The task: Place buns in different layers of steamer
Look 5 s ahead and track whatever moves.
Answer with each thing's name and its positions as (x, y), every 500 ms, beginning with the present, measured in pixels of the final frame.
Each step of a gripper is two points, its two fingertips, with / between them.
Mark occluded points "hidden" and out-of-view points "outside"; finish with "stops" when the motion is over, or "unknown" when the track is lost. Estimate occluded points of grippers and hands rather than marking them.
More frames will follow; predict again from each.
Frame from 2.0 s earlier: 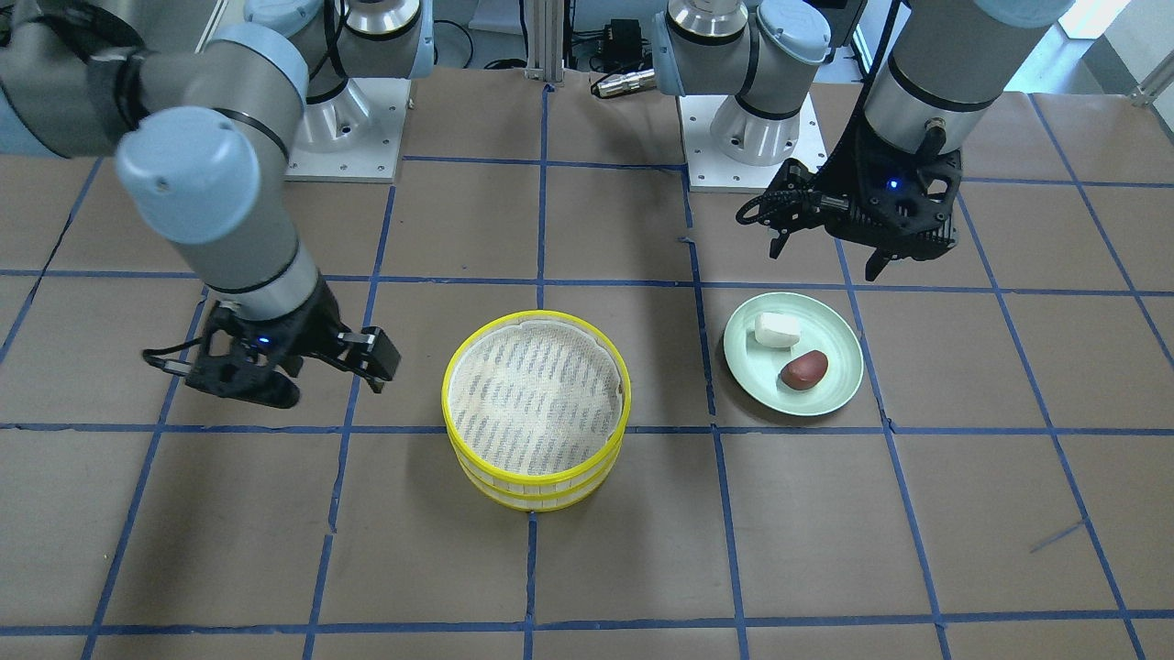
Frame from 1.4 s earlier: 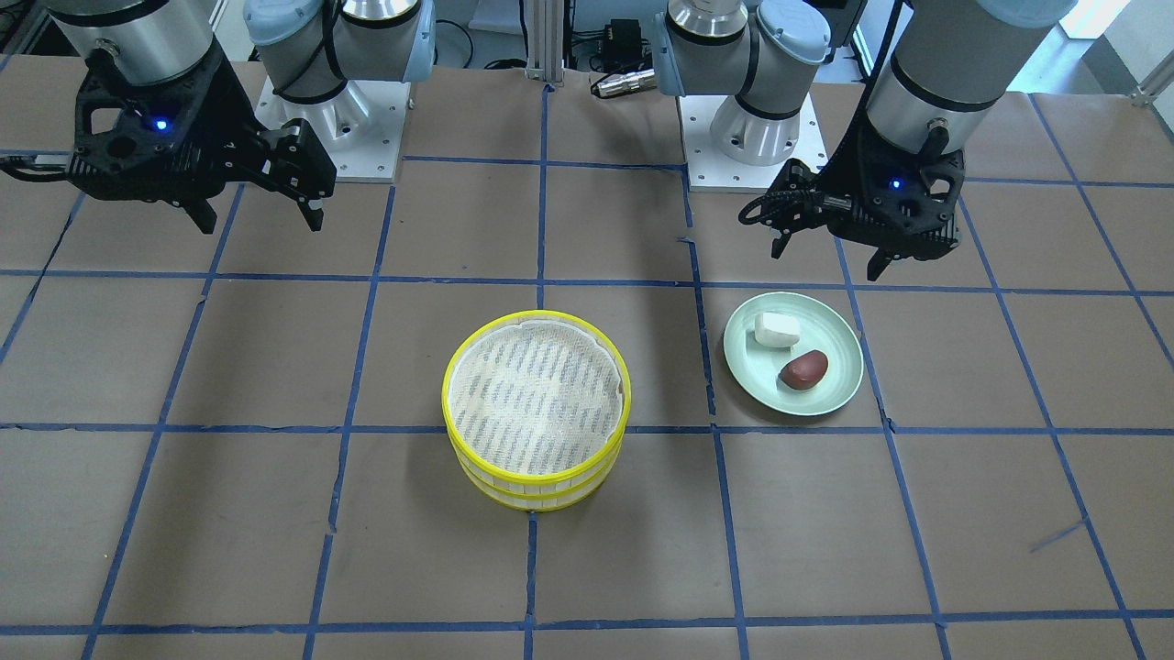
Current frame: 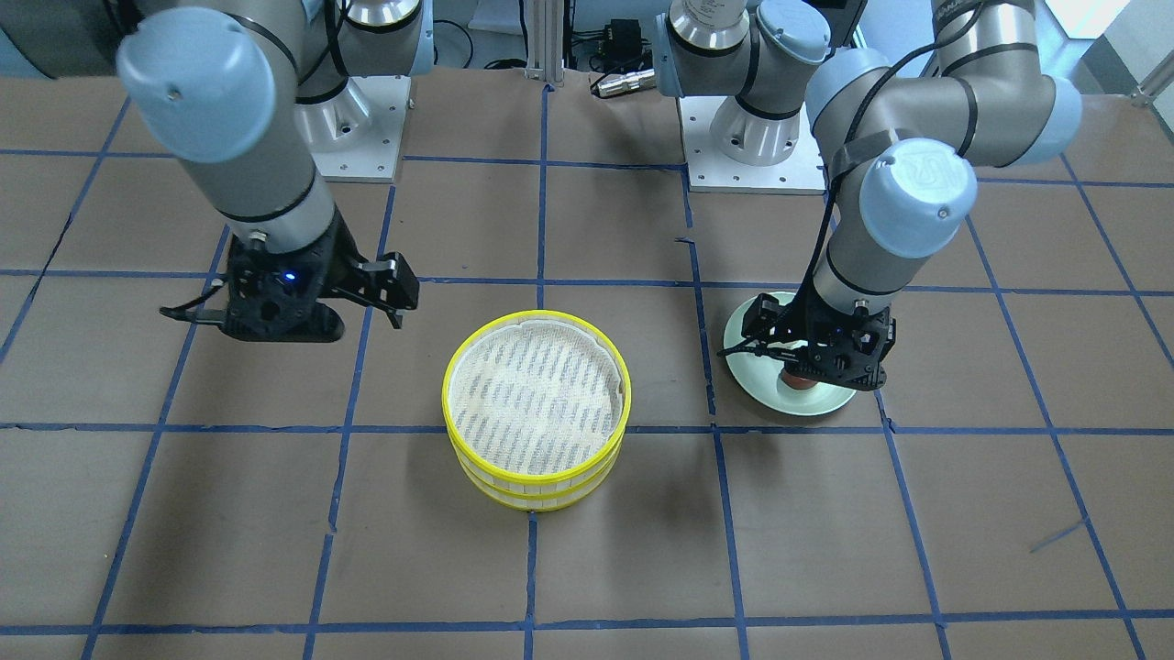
yellow-rimmed steamer layer with cloth liner: (536, 400) (536, 400) (537, 401) (541, 405) (522, 397) (486, 378) (424, 374) (358, 371) (292, 368) (295, 368) (322, 373)
white bun: hidden hidden (776, 330) (776, 330) (776, 330) (776, 330) hidden hidden hidden (565, 434) (563, 433)
robot's left gripper: (832, 363)/(760, 348) (836, 348)/(771, 338) (826, 326)/(766, 320) (813, 324)/(754, 319) (802, 324)/(744, 321) (791, 324)/(752, 323) (786, 329)/(778, 330) (723, 319)/(714, 320) (601, 372)/(593, 372) (551, 403)/(525, 405) (652, 411)/(579, 411)
robot's right gripper: (396, 322)/(312, 320) (466, 385)/(389, 380) (476, 417)/(408, 413) (457, 416)/(438, 414) (448, 381)/(440, 381) (367, 371)/(359, 371) (243, 376)/(235, 376) (197, 364)/(188, 364) (198, 363)/(189, 363) stops

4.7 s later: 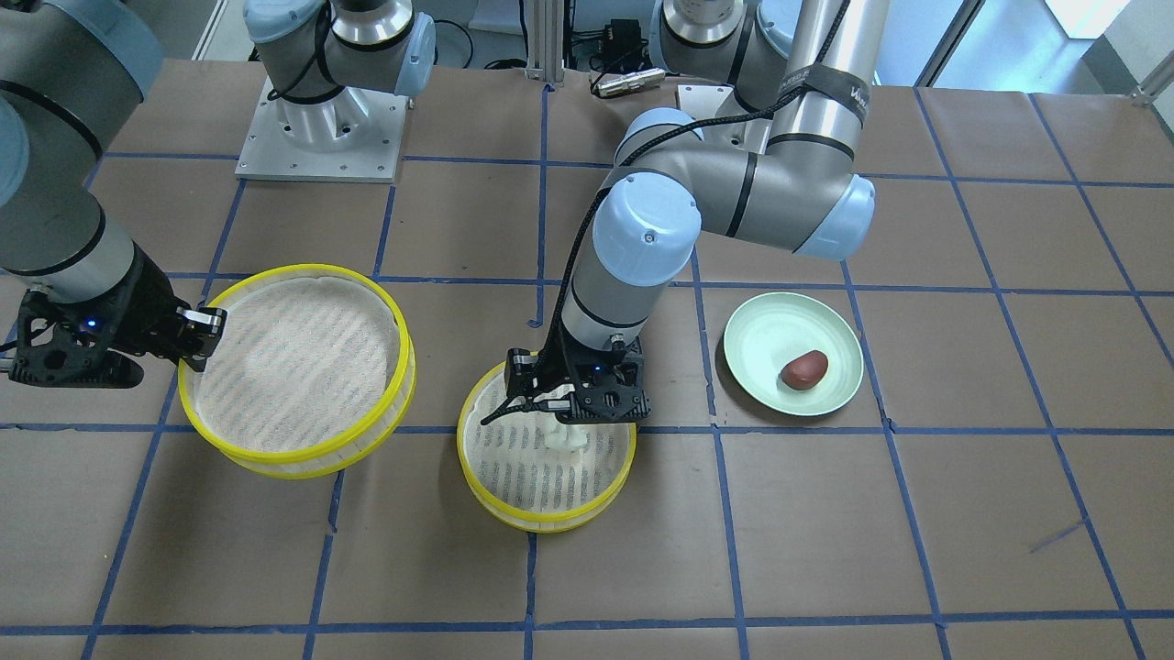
yellow-rimmed steamer layer with cloth liner: (297, 368) (341, 376) (397, 387) (484, 405) (527, 414) (537, 416) stops
brown bun: (803, 370) hidden hidden (803, 370) (801, 370) (797, 369) (765, 367) (669, 381) (583, 424) (527, 430) (505, 429)
robot's left gripper: (583, 404)/(532, 406) (710, 415)/(636, 413) (797, 375)/(731, 369) (834, 373)/(772, 366) (816, 378)/(775, 372) (811, 383)/(803, 382) (776, 364)/(767, 363) (665, 384)/(657, 384) (596, 420)/(586, 421) (619, 411)/(552, 413) (640, 392)/(561, 392)
robot's right gripper: (203, 363)/(194, 363) (219, 363)/(210, 362) (312, 364)/(304, 363) (410, 381)/(403, 379) (451, 394)/(443, 393) (458, 397)/(451, 395) (461, 395)/(453, 393) (462, 395)/(452, 393) (470, 399)/(435, 391) (392, 373)/(339, 363) (315, 312)/(243, 298)

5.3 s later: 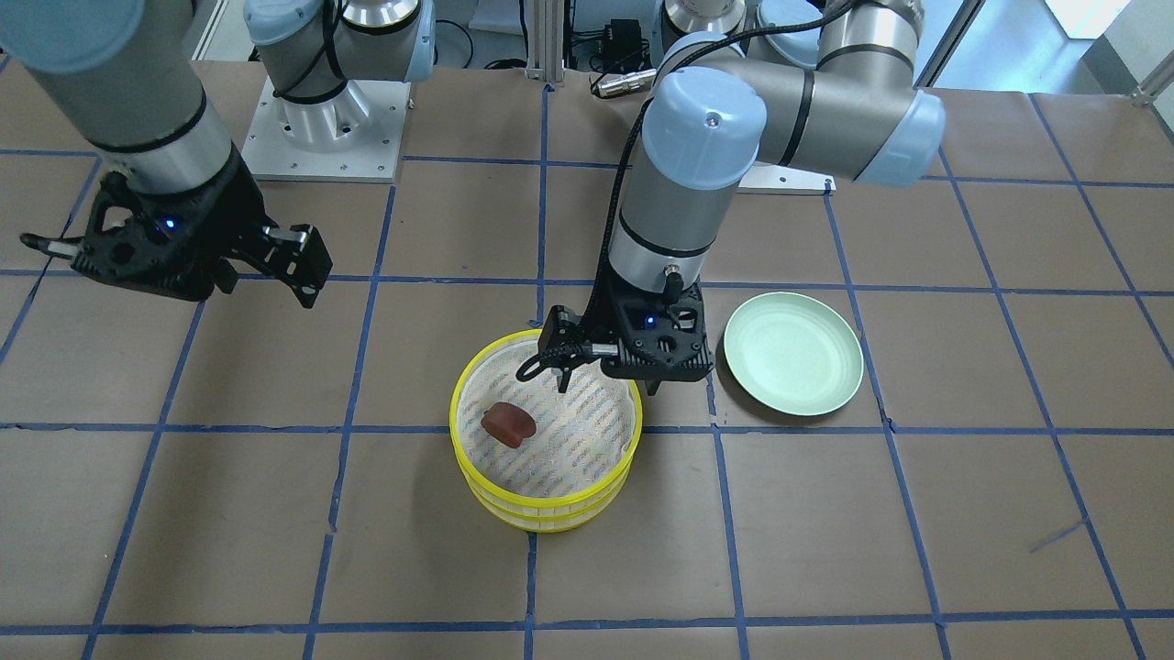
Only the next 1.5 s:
robot's left gripper: (700, 369)/(617, 363) (799, 297)/(715, 292) (809, 261)/(724, 255) (821, 255)/(735, 247)
robot's right gripper: (309, 250)/(226, 241) (315, 194)/(215, 200) stops

